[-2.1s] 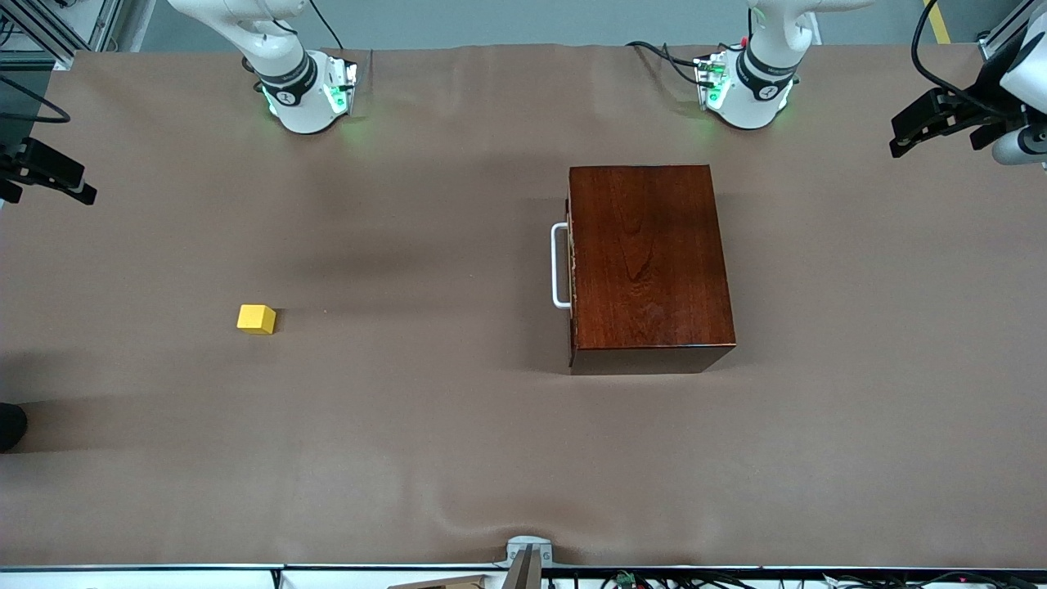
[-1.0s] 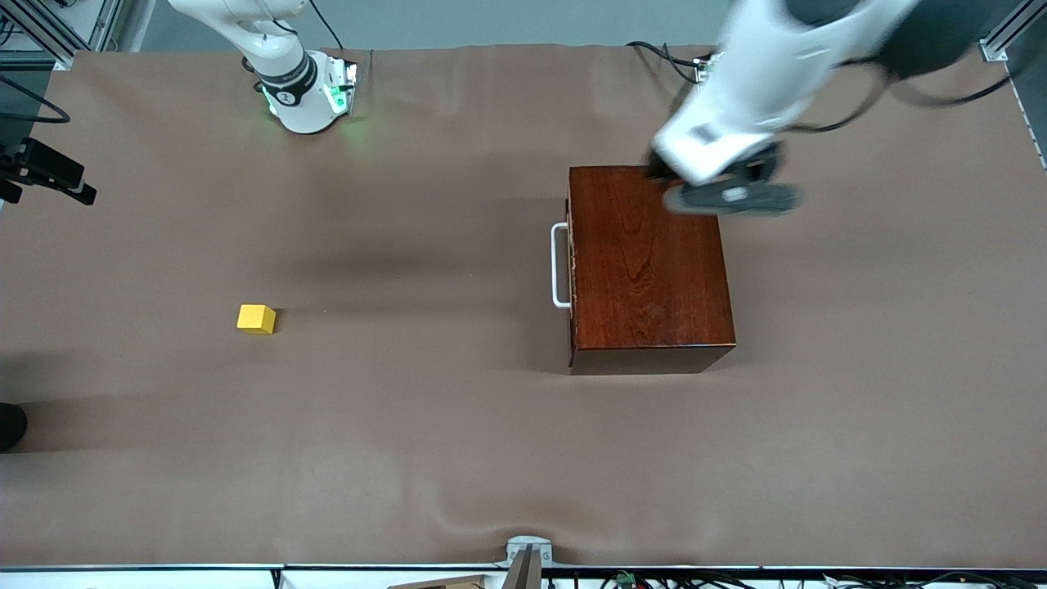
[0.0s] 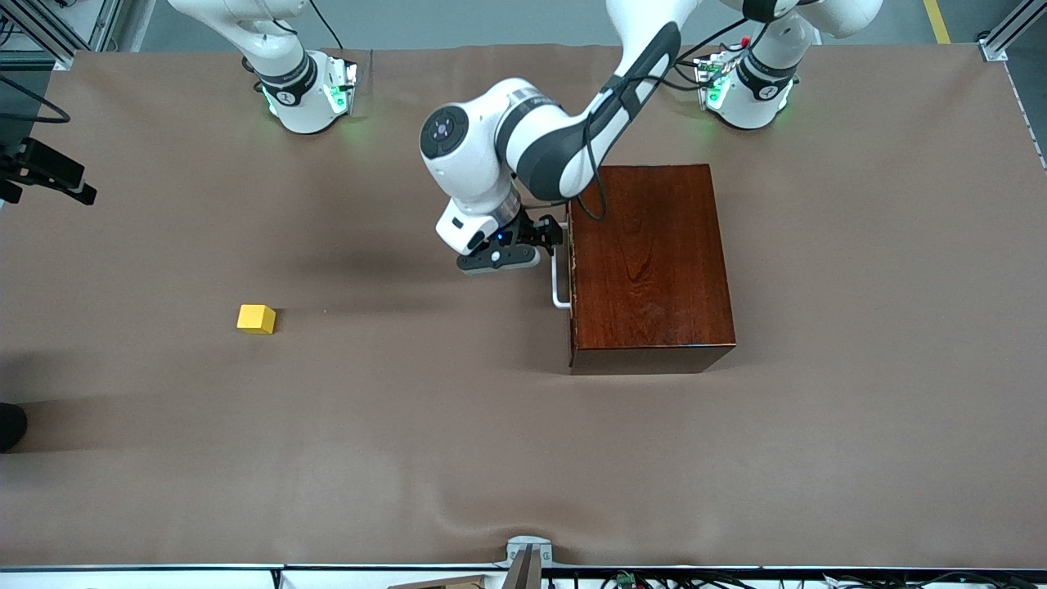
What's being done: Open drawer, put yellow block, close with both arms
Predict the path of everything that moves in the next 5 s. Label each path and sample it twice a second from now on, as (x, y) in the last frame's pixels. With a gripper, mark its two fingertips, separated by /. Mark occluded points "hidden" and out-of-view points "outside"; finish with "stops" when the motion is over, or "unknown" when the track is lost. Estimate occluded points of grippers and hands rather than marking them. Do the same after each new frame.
wooden drawer with white handle: (631, 267) (631, 267) (631, 267) (623, 267) (606, 268) (588, 268) (571, 268) (560, 268) stops
robot's left gripper: (503, 258)/(550, 252) (512, 268)/(556, 262) (514, 268)/(557, 263) (504, 273)/(548, 268) (485, 274)/(529, 268) (466, 276)/(511, 269) (445, 275)/(491, 269) (437, 276)/(483, 269) (435, 274)/(483, 266) (499, 248)/(555, 231) (688, 240)/(757, 225)
robot's right gripper: (21, 197)/(91, 198) (21, 197)/(91, 198) (21, 197)/(91, 198) (21, 197)/(91, 198) (22, 197)/(92, 199) (25, 200)/(94, 202) (25, 200)/(94, 202) (25, 200)/(94, 202) (23, 200)/(92, 202) (21, 200)/(90, 202) (9, 210)/(76, 215)

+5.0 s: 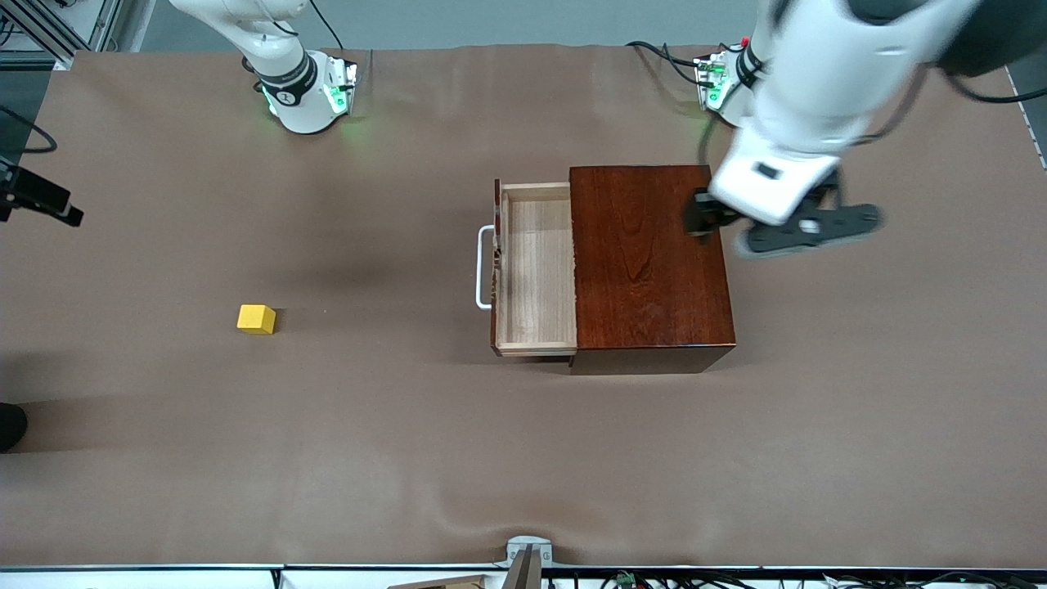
yellow block: (257, 319) (257, 319) (257, 319) (257, 319) (257, 319) (257, 319) (257, 319) (257, 319) (252, 314) (243, 307) (263, 293)
robot's left gripper: (700, 239)/(770, 226) (834, 222)/(908, 214) (895, 216)/(969, 208) (896, 206)/(970, 199) (877, 188)/(950, 183) stops
robot's right gripper: (10, 214)/(77, 219) (56, 252)/(118, 257) (102, 278)/(158, 282) (139, 295)/(190, 298) (172, 308)/(219, 310) (201, 312)/(245, 314) (217, 317)/(260, 318) (231, 325)/(269, 324) (239, 317)/(263, 317) (230, 311)/(255, 311) (240, 296)/(266, 300)

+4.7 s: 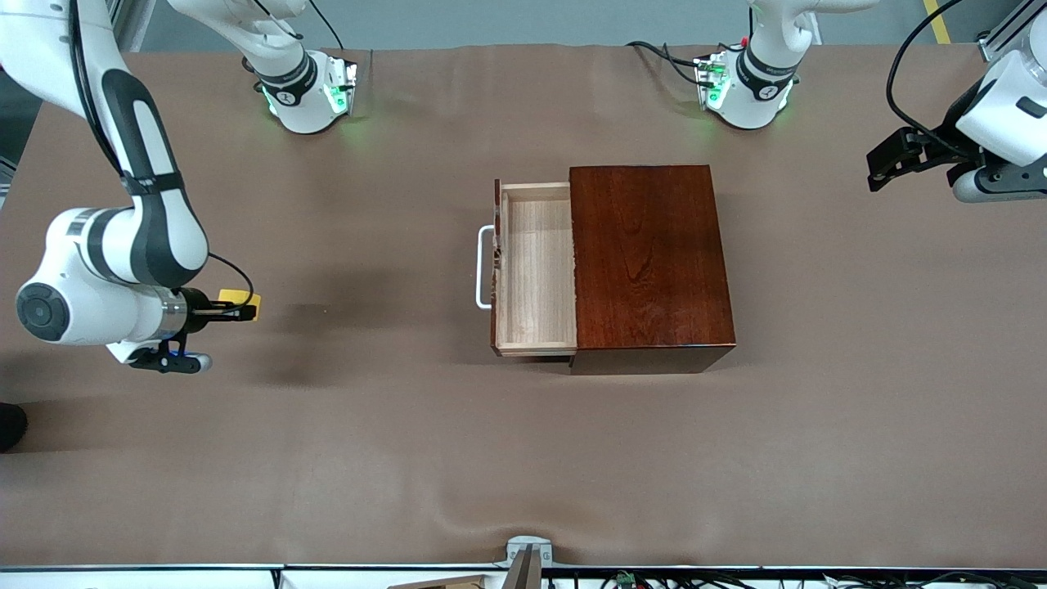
yellow block: (239, 304) (278, 287) (323, 267) (381, 248) (437, 233) (482, 225) (513, 230) (527, 241) (529, 248) stops
robot's left gripper: (875, 185)/(948, 180) (875, 185)/(948, 180) (875, 185)/(948, 180) (876, 184)/(949, 179) (875, 184)/(948, 179) (875, 184)/(948, 179) (876, 184)/(949, 179) (876, 183)/(949, 179) (875, 183)/(948, 179) (875, 183)/(948, 179) (835, 170)/(911, 172)
robot's right gripper: (225, 308)/(251, 311) (248, 290)/(274, 296) (313, 261)/(337, 278) (365, 241)/(384, 264) (431, 223)/(445, 249) (472, 216)/(482, 243) (507, 218)/(514, 245) (523, 230)/(529, 256) (526, 240)/(530, 265) (524, 227)/(531, 271) (509, 226)/(517, 274)

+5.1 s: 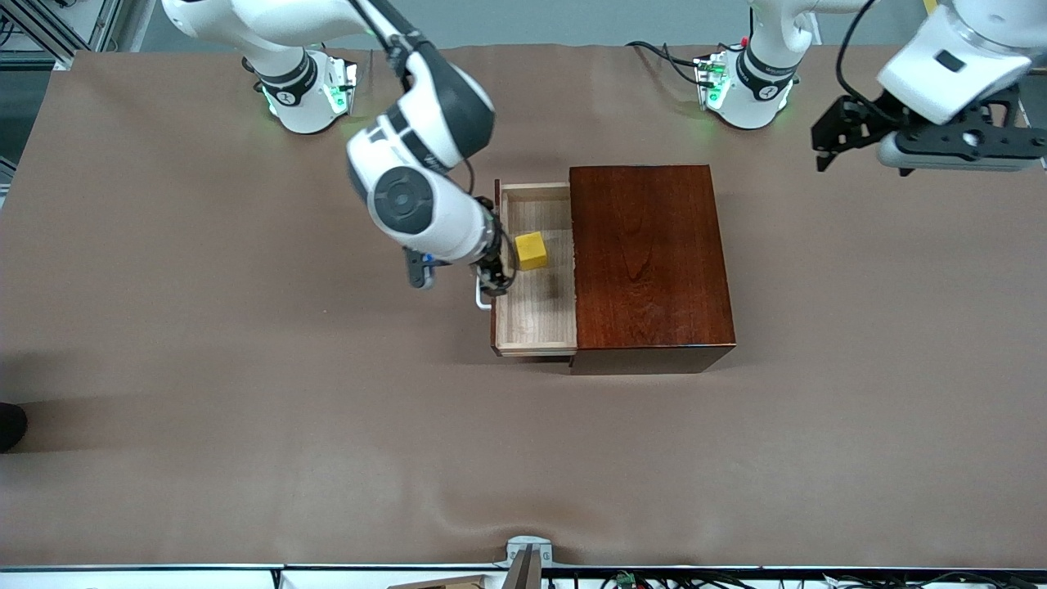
yellow block: (530, 250) (530, 250) (530, 250) (530, 250) (530, 250) (530, 250) (530, 250) (546, 250) (574, 250) hidden hidden
wooden drawer with white handle: (556, 268) (556, 268) (556, 268) (556, 268) (556, 268) (556, 268) (557, 268) (572, 270) (605, 268) (624, 267) (631, 267)
robot's left gripper: (823, 166)/(900, 170) (732, 160)/(805, 162) (615, 184)/(679, 174) (497, 213)/(549, 192) (431, 252)/(471, 225) (427, 277)/(457, 248) (442, 280)/(470, 250) (462, 288)/(487, 254) (498, 295)/(518, 256) (520, 292)/(538, 252) (528, 288)/(544, 247)
robot's right gripper: (499, 228)/(507, 278) (430, 251)/(442, 304) (363, 255)/(384, 307) (274, 250)/(304, 298) (211, 249)/(245, 292) (138, 235)/(181, 265) (58, 194)/(124, 198) (54, 185)/(125, 181) stops

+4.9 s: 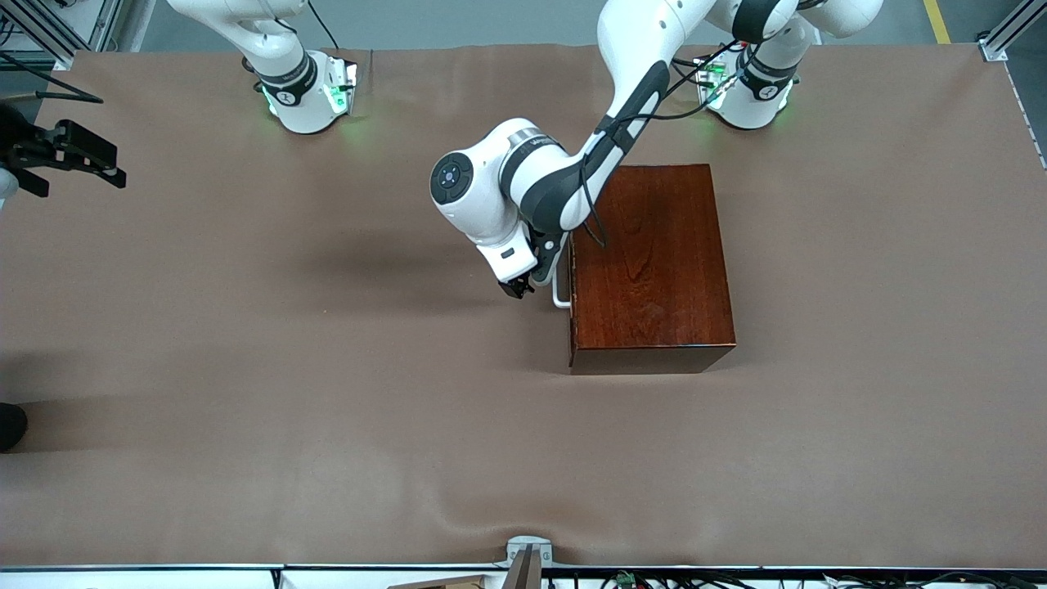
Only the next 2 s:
robot's left gripper: (530, 289)/(545, 247) (501, 278)/(527, 237) (648, 267)/(693, 224) (790, 239)/(855, 215) (882, 187)/(949, 180)

